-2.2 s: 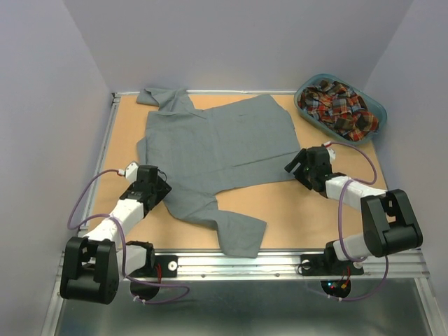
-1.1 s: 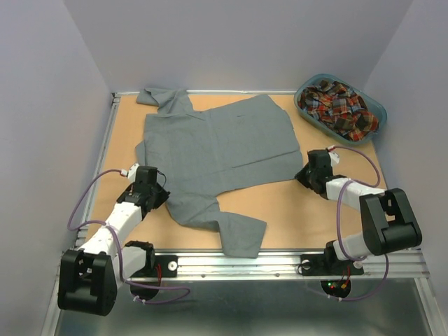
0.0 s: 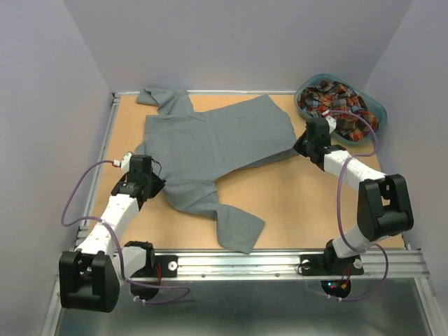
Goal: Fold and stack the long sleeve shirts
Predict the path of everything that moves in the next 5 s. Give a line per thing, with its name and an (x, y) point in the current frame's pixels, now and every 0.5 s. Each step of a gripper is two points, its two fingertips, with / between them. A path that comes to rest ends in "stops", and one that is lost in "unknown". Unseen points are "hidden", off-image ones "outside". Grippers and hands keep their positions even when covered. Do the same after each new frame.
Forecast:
grey long sleeve shirt: (210, 153) (211, 148) (211, 148) (211, 148) (211, 148) (210, 147) (210, 145) (211, 140) (211, 136) stops
robot's left gripper: (161, 185)/(161, 185) (159, 175)/(160, 175) (156, 169)/(161, 163) (142, 163)/(159, 149) (127, 164)/(147, 151) (126, 164)/(146, 152) (126, 164)/(146, 152) (126, 164)/(146, 151) (129, 164)/(148, 152) (135, 168)/(152, 157) (132, 158)/(150, 146)
robot's right gripper: (298, 145)/(298, 145) (292, 139)/(292, 139) (289, 138)/(291, 139) (268, 135)/(284, 135) (229, 213)/(238, 198) (233, 228)/(239, 214) (234, 218)/(234, 218) (224, 130)/(224, 129) (230, 113)/(231, 113) (225, 118)/(226, 118) (229, 159)/(229, 158)

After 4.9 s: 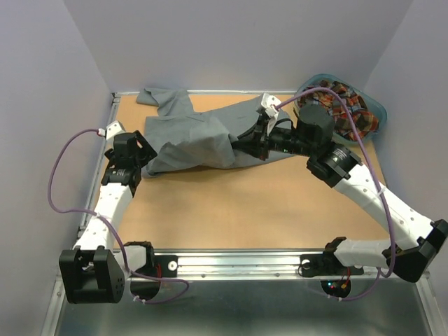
robot's left gripper: (131, 161)/(149, 149) (145, 155)/(161, 145) (168, 154)/(181, 148) (168, 182)/(179, 177) (159, 183)/(169, 177) (158, 187)/(168, 180) (158, 190)/(168, 183) (156, 189)/(166, 182) (153, 188)/(167, 179) (160, 184)/(172, 179) (162, 185)/(165, 183)
robot's right gripper: (230, 143)/(230, 143) (229, 175)/(230, 174) (230, 167)/(230, 167) (229, 146)/(230, 146) (224, 132)/(225, 131) (218, 125)/(219, 124) (206, 107)/(206, 106) (204, 113)/(214, 103) (276, 116)/(286, 115) (279, 136)/(286, 137) (278, 138)/(286, 139)

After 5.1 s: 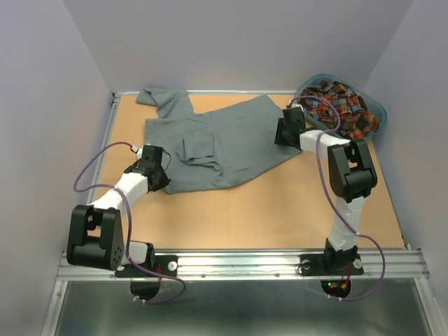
robot's left gripper: (162, 185)/(164, 184) (163, 190)/(164, 189) (162, 189)/(164, 188) (160, 190)/(161, 189) (160, 191)/(161, 190) (165, 188)/(179, 179) (177, 187)/(185, 184) (179, 191)/(180, 190) (170, 192)/(170, 192) (155, 190)/(155, 190) (151, 183)/(151, 183)
robot's right gripper: (278, 140)/(285, 141) (273, 140)/(283, 142) (277, 141)/(281, 142) (284, 136)/(284, 136) (293, 135)/(293, 135) (286, 129)/(295, 131) (285, 131)/(295, 134) (285, 132)/(295, 134) (285, 135)/(294, 137) (281, 141)/(289, 140) (274, 156)/(281, 154)

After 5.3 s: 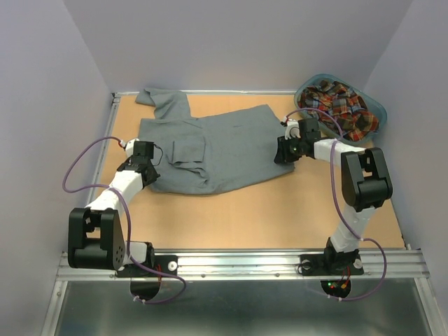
grey long sleeve shirt: (209, 147) (209, 146) (209, 142) (209, 141) (209, 141) stops
robot's left gripper: (148, 179)/(148, 179) (148, 179)/(148, 179) (146, 178)/(146, 178) (147, 177)/(147, 177) (147, 177)/(147, 177) (142, 177)/(146, 175) (139, 173)/(158, 161) (172, 154)/(190, 148) (186, 144)/(186, 144) (165, 120)/(165, 120) (154, 118)/(162, 114)
robot's right gripper: (274, 161)/(278, 160) (276, 160)/(276, 160) (284, 156)/(284, 156) (288, 153)/(288, 153) (284, 145)/(284, 145) (286, 144)/(287, 144) (278, 134)/(292, 132) (272, 139)/(292, 138) (264, 155)/(284, 154) stops

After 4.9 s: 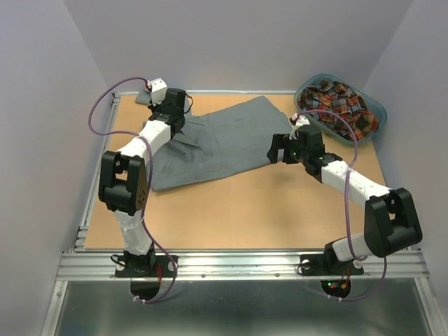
grey long sleeve shirt: (211, 138) (211, 139) (211, 139) (211, 139) (210, 140) (209, 141) (209, 141) (206, 144) (204, 146) stops
robot's left gripper: (158, 118)/(159, 118) (141, 128)/(160, 117) (148, 187)/(161, 178) (155, 185)/(163, 178) (153, 200)/(157, 195) (153, 198)/(162, 186) (160, 197)/(162, 193) (154, 190)/(154, 190) (150, 197)/(150, 197) (145, 199)/(145, 199) (128, 189)/(139, 171)
robot's right gripper: (267, 155)/(286, 153) (267, 154)/(287, 153) (267, 154)/(287, 153) (268, 157)/(287, 156) (268, 157)/(287, 156) (267, 157)/(287, 156) (267, 156)/(287, 155) (277, 153)/(296, 161) (284, 154)/(296, 165) (290, 155)/(299, 164) (278, 147)/(291, 155)

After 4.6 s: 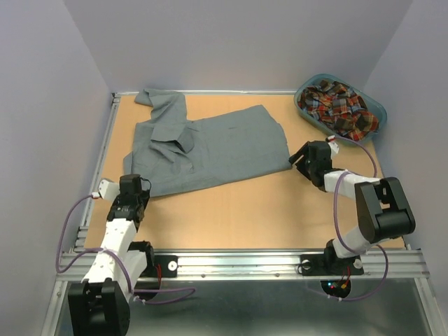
grey long sleeve shirt: (202, 148) (202, 148) (202, 148) (202, 148) (202, 148) (202, 148) (202, 149) (203, 149) (204, 149) (218, 156) (221, 158)
robot's left gripper: (142, 196)/(143, 195) (133, 184)/(144, 167) (170, 182)/(177, 175) (167, 186)/(171, 179) (158, 188)/(161, 180) (156, 189)/(158, 181) (151, 189)/(158, 173) (149, 153)/(166, 140) (149, 156)/(168, 145) (137, 160)/(158, 150) (134, 163)/(155, 152)
robot's right gripper: (291, 157)/(302, 167) (263, 151)/(276, 157) (222, 179)/(232, 181) (219, 173)/(228, 175) (216, 174)/(225, 177) (255, 159)/(263, 165) (281, 155)/(290, 163) (264, 153)/(279, 154) (251, 166)/(265, 163) (265, 187)/(281, 186) (236, 161)/(252, 155)

